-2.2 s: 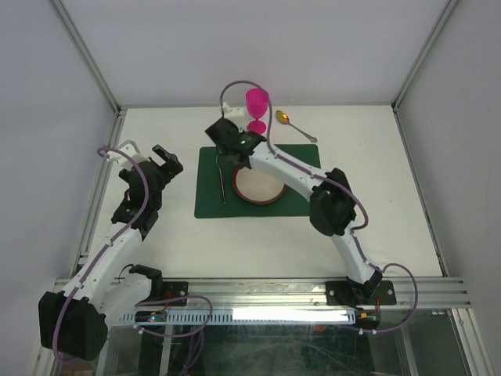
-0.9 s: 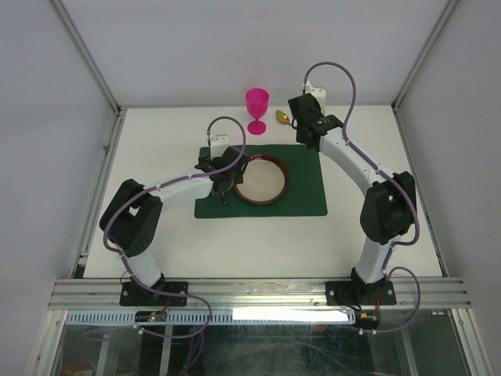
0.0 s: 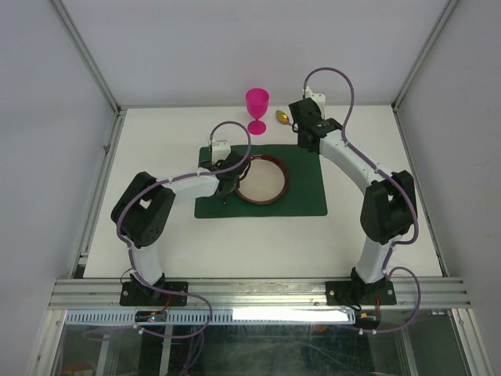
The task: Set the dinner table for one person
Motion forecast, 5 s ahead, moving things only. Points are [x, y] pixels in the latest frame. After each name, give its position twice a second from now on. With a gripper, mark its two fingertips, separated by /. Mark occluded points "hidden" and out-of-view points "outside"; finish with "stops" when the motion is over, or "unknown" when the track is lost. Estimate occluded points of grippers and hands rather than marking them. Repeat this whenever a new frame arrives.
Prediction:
robot's left gripper: [209, 184]/[227, 182] [212, 184]/[222, 183] [217, 183]/[220, 183] [218, 183]/[220, 183] [219, 183]/[221, 183] [219, 183]/[221, 183] [219, 182]/[222, 182] [216, 178]/[224, 178] [207, 154]/[223, 153] [202, 172]/[218, 170] [209, 178]/[223, 176]

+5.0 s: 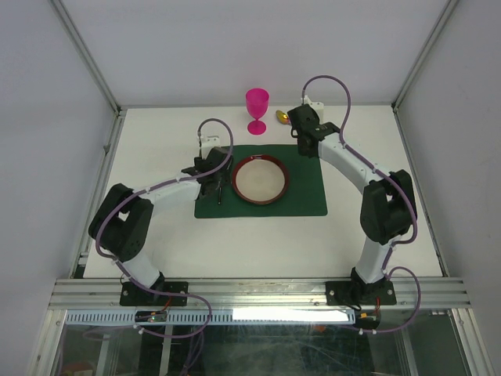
robot's left gripper: [209, 179]/[223, 177] [213, 183]/[224, 181] [219, 185]/[222, 185] [221, 186]/[223, 185] [222, 190]/[223, 190] [222, 188]/[223, 187] [222, 188]/[228, 187] [218, 184]/[225, 182] [220, 187]/[225, 186] [223, 187]/[229, 186] [226, 187]/[228, 186]

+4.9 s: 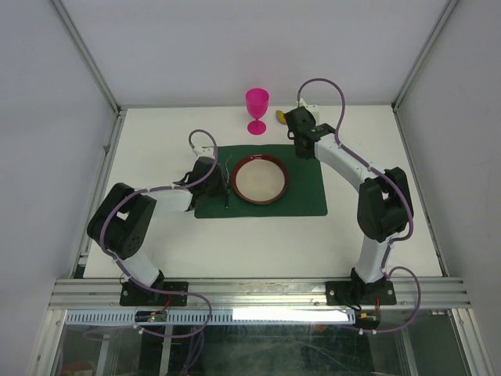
robot's left gripper: [226, 187]/[229, 186] [227, 186]/[228, 186] [226, 187]/[228, 186] [225, 187]/[226, 187] [226, 187]/[227, 187] [221, 189]/[225, 186] [214, 190]/[219, 187] [225, 191]/[231, 189] stops

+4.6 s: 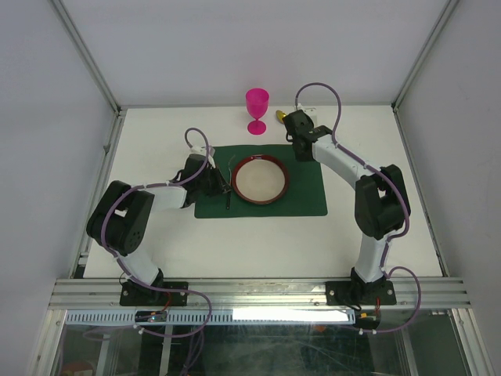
silver fork with dark handle: [229, 182] [226, 182] [222, 182] [226, 183] [223, 183] [221, 182] stops
robot's left gripper: [229, 188]/[230, 188] [226, 189]/[227, 188] [219, 189]/[220, 189] [227, 192]/[228, 192] [219, 189]/[219, 189] [220, 189]/[220, 189] [213, 189]/[215, 188] [206, 186]/[208, 184] [206, 186]/[208, 184] [210, 190]/[213, 188] [217, 191]/[219, 190]

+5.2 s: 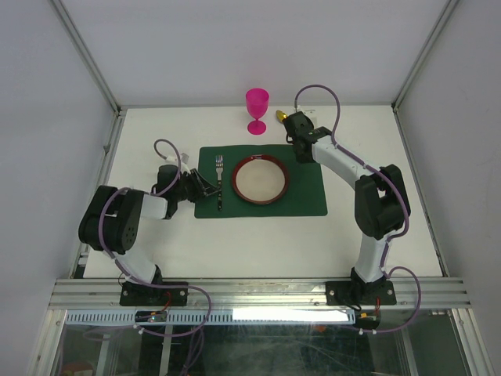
robot's left gripper: [214, 190]/[217, 188] [212, 180]/[216, 179] [224, 189]/[227, 188] [218, 195]/[222, 194] [228, 195]/[232, 194] [231, 199]/[235, 198] [223, 199]/[228, 198] [226, 191]/[231, 190] [202, 165]/[225, 162] [192, 160]/[219, 157] [175, 160]/[201, 154]
robot's right gripper: [309, 159]/[314, 159] [309, 159]/[314, 159] [309, 160]/[314, 160] [310, 161]/[314, 161] [310, 161]/[314, 161] [310, 161]/[314, 161] [310, 161]/[314, 161] [310, 161]/[314, 161] [309, 160]/[314, 159] [299, 145]/[321, 143] [305, 128]/[327, 127]

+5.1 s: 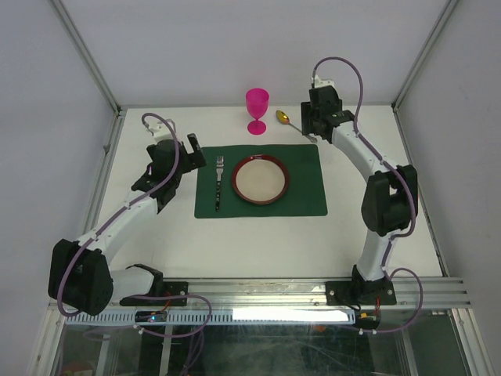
robot's right gripper: [311, 128]/[332, 127] [305, 123]/[321, 118] [299, 125]/[314, 120] [293, 125]/[306, 120] [293, 131]/[305, 124] [297, 131]/[306, 125] [302, 132]/[305, 130] stops

